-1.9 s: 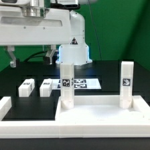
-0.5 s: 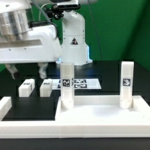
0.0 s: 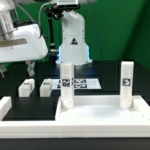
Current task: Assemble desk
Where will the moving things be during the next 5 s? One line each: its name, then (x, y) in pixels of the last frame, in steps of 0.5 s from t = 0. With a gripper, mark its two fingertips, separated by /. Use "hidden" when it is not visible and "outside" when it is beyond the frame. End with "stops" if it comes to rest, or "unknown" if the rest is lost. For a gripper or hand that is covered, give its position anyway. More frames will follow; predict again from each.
gripper: (8, 77)/(28, 76) (16, 74)/(33, 70) (21, 78)/(37, 75) (25, 81)/(41, 78) (30, 84)/(46, 83) (32, 87)/(49, 85) (27, 81)/(45, 80) (23, 79)/(42, 76) (29, 79)/(48, 78) (29, 81)/(48, 81) (33, 82)/(51, 82)

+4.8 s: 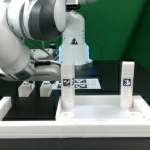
white desk leg with tags: (46, 88) (46, 88) (46, 88) (46, 88) (45, 88) (47, 64) (67, 41) (75, 44) (84, 44) (108, 40) (140, 42)
gripper: (32, 82)/(51, 82) (33, 83)/(51, 83) (34, 87)/(52, 87) (36, 88)/(50, 88) (39, 88)/(47, 88) (36, 65)/(44, 64) (63, 39)/(72, 39) (74, 38)/(84, 38) (81, 28)/(92, 29) (99, 30)/(113, 30) (135, 31)/(149, 28)

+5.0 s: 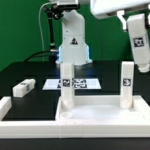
white desk leg with tags: (140, 42) (147, 54) (149, 60) (128, 71) (134, 76) (136, 82) (139, 85) (142, 87) (142, 88) (141, 89) (140, 90)
gripper: (135, 31)/(149, 28) (140, 43)/outside (141, 47)/outside (122, 57)/(135, 57) (127, 61)/(140, 61) (131, 67)/(144, 66) (131, 71)/(144, 71) (136, 72)/(148, 72) (136, 73)/(148, 73) (134, 74)/(146, 74) (134, 77)/(146, 77)

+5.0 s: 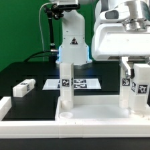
gripper: (134, 77)/(146, 77) (127, 77)/outside (126, 76)/outside (122, 63)/outside (126, 70)/outside (129, 76)/(147, 76) (132, 76)/(146, 77) (136, 76)/(147, 79) (139, 76)/(146, 78) (128, 78)/outside (125, 82)/outside

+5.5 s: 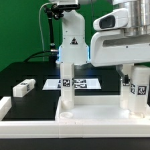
gripper: (128, 83)/outside (132, 82)/(145, 83) (140, 83)/(143, 85) (134, 81)/outside (128, 81)/outside (133, 82)/outside (131, 82)/(140, 83) (135, 81)/(139, 84) (134, 82)/outside (123, 83)/outside (130, 83)/(144, 82)

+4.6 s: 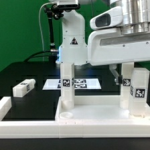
gripper: (123, 83)/outside (129, 83)/(143, 83) (132, 81)/(138, 84) (130, 80)/(148, 83) (126, 80)/outside (129, 86)/outside (133, 84)/(145, 85) (133, 85)/(139, 88) (131, 83)/outside (125, 85)/outside (131, 84)/(149, 83)

